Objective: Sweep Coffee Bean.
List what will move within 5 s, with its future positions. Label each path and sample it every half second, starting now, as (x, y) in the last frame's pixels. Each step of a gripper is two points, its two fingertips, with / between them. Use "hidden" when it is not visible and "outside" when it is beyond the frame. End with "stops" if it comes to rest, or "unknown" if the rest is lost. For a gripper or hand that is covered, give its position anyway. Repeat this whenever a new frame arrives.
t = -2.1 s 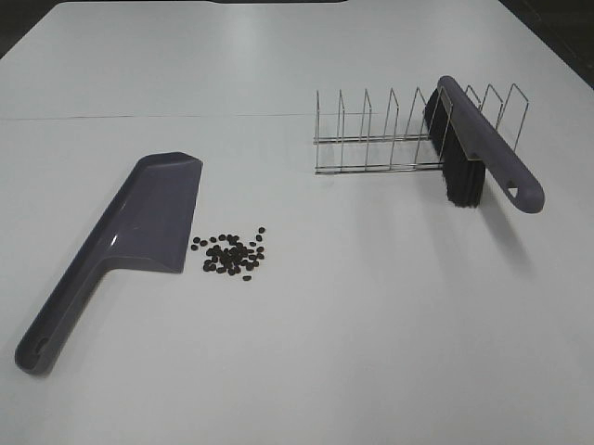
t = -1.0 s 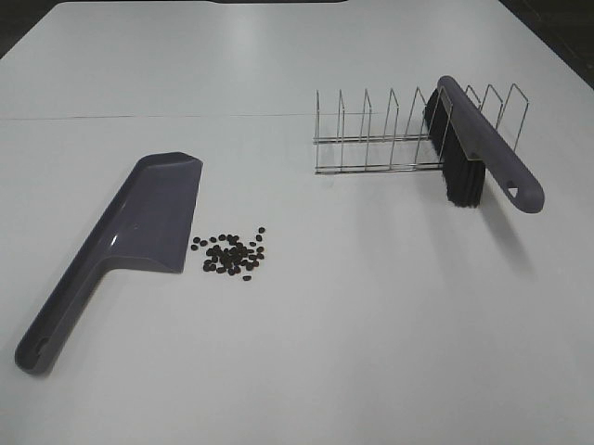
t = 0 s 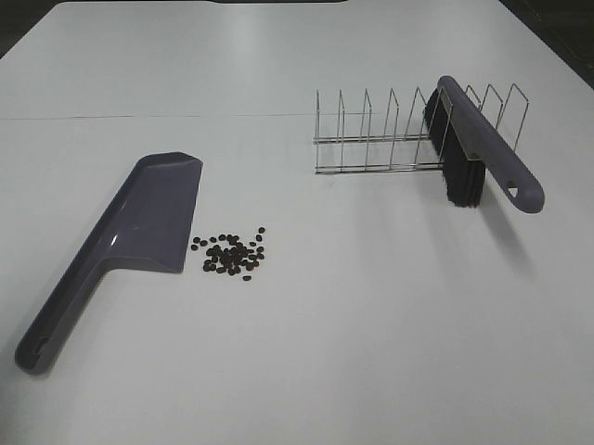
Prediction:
gray dustpan: (122, 243) (122, 243) (122, 243) (122, 243) (120, 242) (111, 241) (98, 233) (95, 223) (95, 232) (97, 235) (98, 237)
left gripper: outside outside (0, 266)/(31, 269) (7, 278)/(84, 279) (29, 304)/(95, 303) (48, 302)/(78, 306) (22, 291)/(48, 300) (6, 276)/(26, 290) (6, 284)/(27, 298) (10, 288)/(32, 300) (14, 290)/(36, 302)

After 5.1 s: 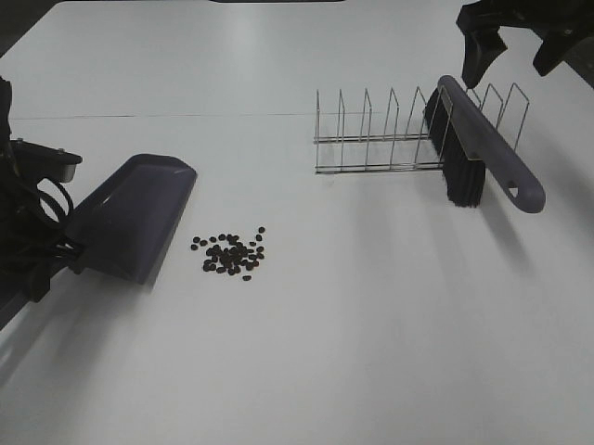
gray dustpan: (98, 238) (99, 239) (99, 239) (99, 239) (99, 239) (97, 237) (88, 235) (115, 259) (137, 280) (137, 283) (136, 285)
gray hand brush with black bristles: (476, 148) (476, 148) (480, 147) (487, 140) (505, 75) (524, 84) (471, 184) (424, 207) (374, 232) (311, 257) (255, 263)
pile of coffee beans: (231, 254) (231, 254) (231, 254) (231, 254) (231, 254) (231, 254) (231, 254) (231, 254) (231, 254) (231, 255) (201, 261)
left gripper: (15, 291)/(37, 302) (15, 291)/(36, 302) (15, 291)/(36, 302) (15, 291)/(36, 302) (15, 290)/(36, 301) (10, 287)/(31, 299) (0, 280)/(15, 293) (20, 302)/(40, 319) (37, 322)/(61, 341) (33, 326)/(57, 346) (32, 329)/(56, 350)
right gripper: (469, 88)/(541, 75) (451, 130)/(509, 122) (455, 145)/(497, 137) (470, 141)/(497, 131) (490, 70)/(516, 56) (512, 77)/(538, 62) (447, 181)/(479, 165) (397, 204)/(426, 191) (343, 229)/(371, 218) (280, 247)/(310, 237) (230, 248)/(262, 240)

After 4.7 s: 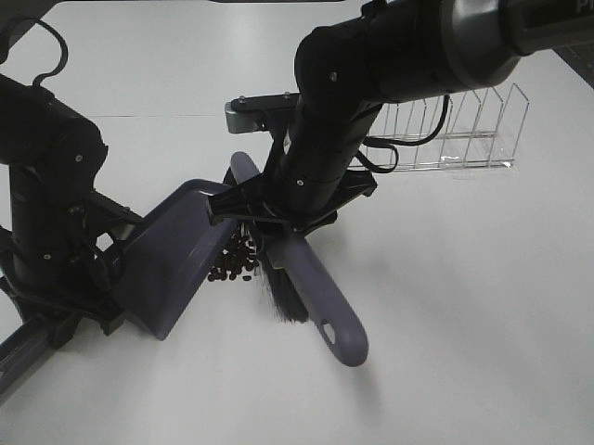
gray dustpan: (136, 285) (136, 285) (134, 286) (132, 286) (130, 286) (129, 287) (128, 287) (111, 294) (94, 306) (92, 313) (94, 304)
gray hand brush with black bristles: (291, 262) (237, 263) (260, 241) (290, 216) (344, 217) (257, 246) (194, 240) (249, 249) (241, 280) (192, 251) (221, 210)
pile of coffee beans: (230, 255) (187, 264) (176, 263) (168, 262) (162, 261) (160, 261) (157, 261) (144, 269) (130, 282) (128, 292) (128, 286)
left gripper: (32, 328)/(56, 349) (32, 330)/(56, 350) (31, 331)/(55, 352) (30, 332)/(53, 353) (29, 336)/(52, 356) (28, 339)/(52, 360) (28, 340)/(53, 361) (10, 347)/(29, 368) (0, 363)/(8, 385) (0, 372)/(6, 395) (5, 365)/(15, 386)
right gripper: (261, 250)/(291, 241) (215, 247)/(247, 239) (235, 231)/(268, 220) (261, 214)/(293, 200) (308, 217)/(339, 202) (229, 240)/(261, 230) (176, 227)/(210, 221) (221, 240)/(254, 230) (211, 269)/(245, 261) (171, 237)/(206, 231) (204, 199)/(239, 192)

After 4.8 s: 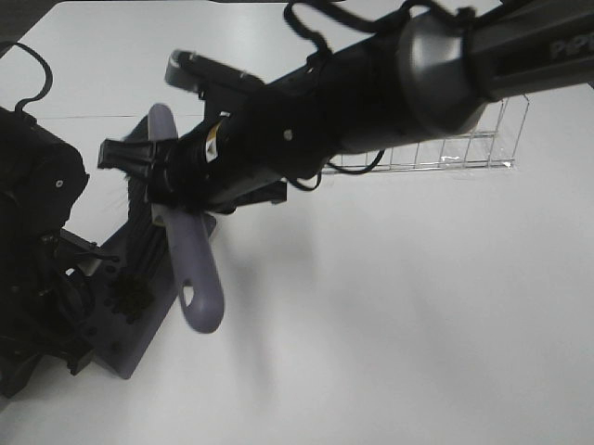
gray dustpan: (93, 314) (95, 289) (97, 264) (100, 244) stops
gray hand brush with black bristles: (169, 217) (298, 200) (427, 183) (523, 173) (489, 187) (477, 181) (465, 166) (455, 155) (454, 159) (453, 154) (450, 154)
pile of coffee beans: (129, 297) (127, 270) (126, 244) (126, 223) stops
left gripper: (0, 375)/(7, 398) (12, 350)/(27, 368) (23, 326)/(47, 338) (33, 307)/(62, 314) stops
right gripper: (152, 204)/(188, 198) (281, 190)/(315, 182) (409, 177)/(441, 165) (502, 170)/(532, 156) (464, 185)/(493, 173) (457, 178)/(485, 169) (446, 162)/(474, 154) (437, 152)/(465, 145) (437, 157)/(465, 149) (434, 153)/(462, 146) (430, 138)/(472, 130)

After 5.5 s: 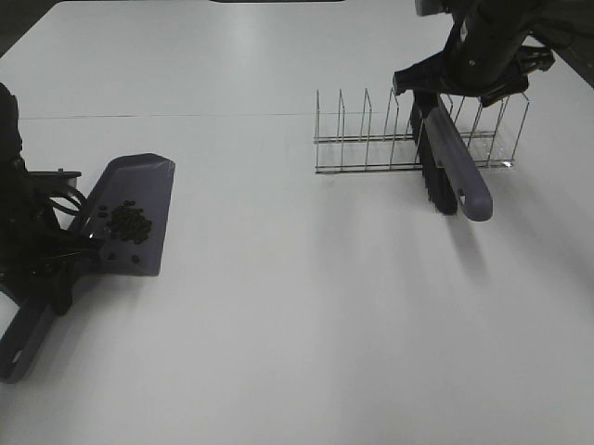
left gripper: (32, 308)/(62, 315) (37, 306)/(78, 309) (18, 299)/(95, 295) outside outside outside outside outside outside outside outside
right gripper: (423, 118)/(485, 108) (446, 82)/(516, 70) (475, 127)/(551, 113) outside outside outside outside outside outside outside outside

